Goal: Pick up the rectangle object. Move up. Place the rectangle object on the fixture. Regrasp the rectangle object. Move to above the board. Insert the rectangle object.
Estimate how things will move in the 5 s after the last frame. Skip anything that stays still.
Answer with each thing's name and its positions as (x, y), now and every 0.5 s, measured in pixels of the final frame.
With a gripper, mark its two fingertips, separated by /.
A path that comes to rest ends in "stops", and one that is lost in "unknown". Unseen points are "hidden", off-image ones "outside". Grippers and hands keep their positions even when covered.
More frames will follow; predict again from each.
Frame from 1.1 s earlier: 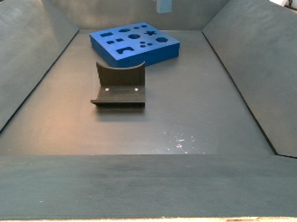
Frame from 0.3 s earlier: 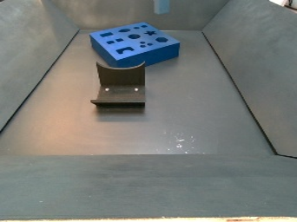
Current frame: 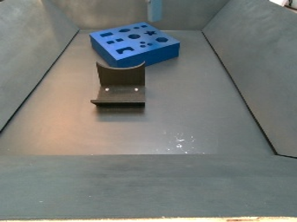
light blue rectangular block: (155, 4) (146, 6) (138, 2) (131, 11) (125, 10) (119, 7) (113, 4) (103, 2) (99, 7) (101, 11) (107, 18)
robot gripper: (148, 2)/(161, 0) (140, 4)/(152, 1) (132, 1)/(144, 0) (125, 9)/(137, 6) (119, 9)/(131, 5) (112, 6)/(125, 2) (105, 3)/(118, 0) (97, 0)/(109, 0) (92, 5)/(105, 2) (93, 9)/(107, 6) (100, 15)/(113, 13)

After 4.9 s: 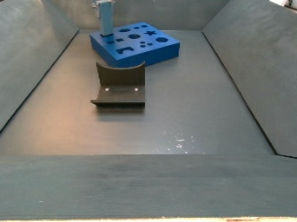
light blue rectangular block: (106, 18) (110, 19) (110, 19) (109, 19) (107, 19) (105, 20) (106, 19) (106, 19) (106, 19) (106, 26) (107, 31)
robot gripper: (99, 15)/(112, 13) (103, 16)/(116, 13) (103, 17)/(116, 13) (103, 17)/(115, 13) (100, 17)/(113, 13) (98, 18)/(111, 14) (99, 17)/(112, 14) (99, 16)/(112, 13) (99, 17)/(112, 14) (99, 24)/(112, 21) (100, 29)/(112, 26)

